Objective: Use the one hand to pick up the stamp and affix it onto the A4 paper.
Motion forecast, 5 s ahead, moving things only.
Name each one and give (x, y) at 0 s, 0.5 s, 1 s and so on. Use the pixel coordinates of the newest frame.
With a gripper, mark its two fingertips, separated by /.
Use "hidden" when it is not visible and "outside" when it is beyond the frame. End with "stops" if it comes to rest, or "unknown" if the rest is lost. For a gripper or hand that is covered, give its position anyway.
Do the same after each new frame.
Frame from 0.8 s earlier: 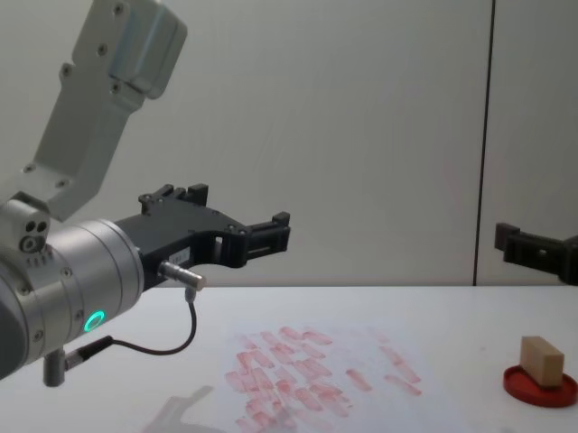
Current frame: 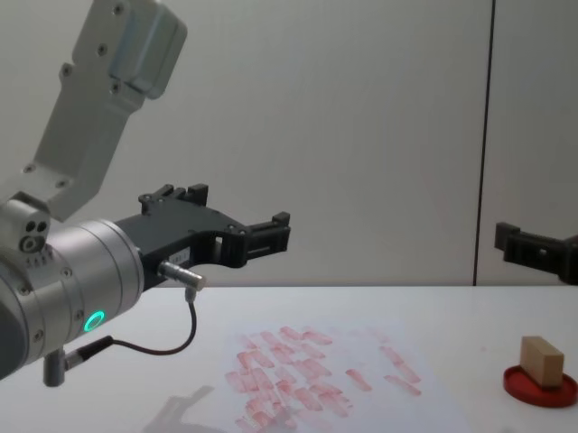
wooden block stamp: (542, 362) (542, 362) (542, 362) (542, 362) (541, 362) (540, 362) (544, 365) (548, 368) (532, 334) (486, 310) (430, 308)
right gripper: (501, 236)/(576, 228) (502, 258)/(576, 251) (503, 279)/(576, 274) (505, 299)/(576, 296) (508, 318)/(568, 315) (512, 336)/(559, 333) (522, 346)/(553, 345) (529, 349)/(552, 348) (514, 317)/(537, 316) (471, 294)/(493, 293) (416, 292)/(437, 290)

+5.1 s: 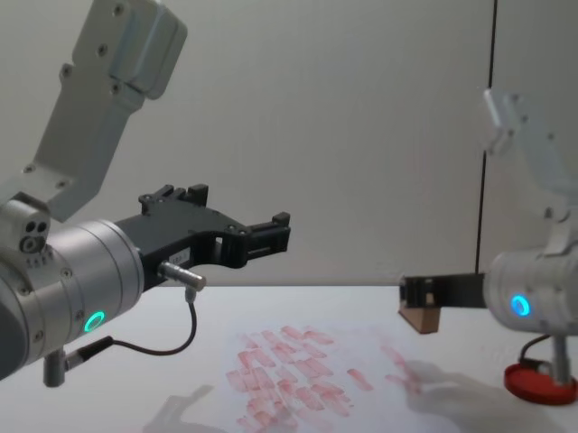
wooden block stamp: (419, 308) (404, 320) (389, 333) (377, 344) (376, 347) (375, 347) (376, 317) (386, 244) (432, 233) (506, 288) (521, 315)
right gripper: (405, 291)/(426, 290) (389, 304)/(411, 302) (374, 317)/(396, 314) (362, 328)/(383, 325) (360, 334)/(382, 330) (358, 337)/(380, 333) (359, 311)/(381, 307) (369, 239)/(391, 236) (415, 226)/(436, 224) (487, 281)/(509, 279) (492, 302)/(531, 301)

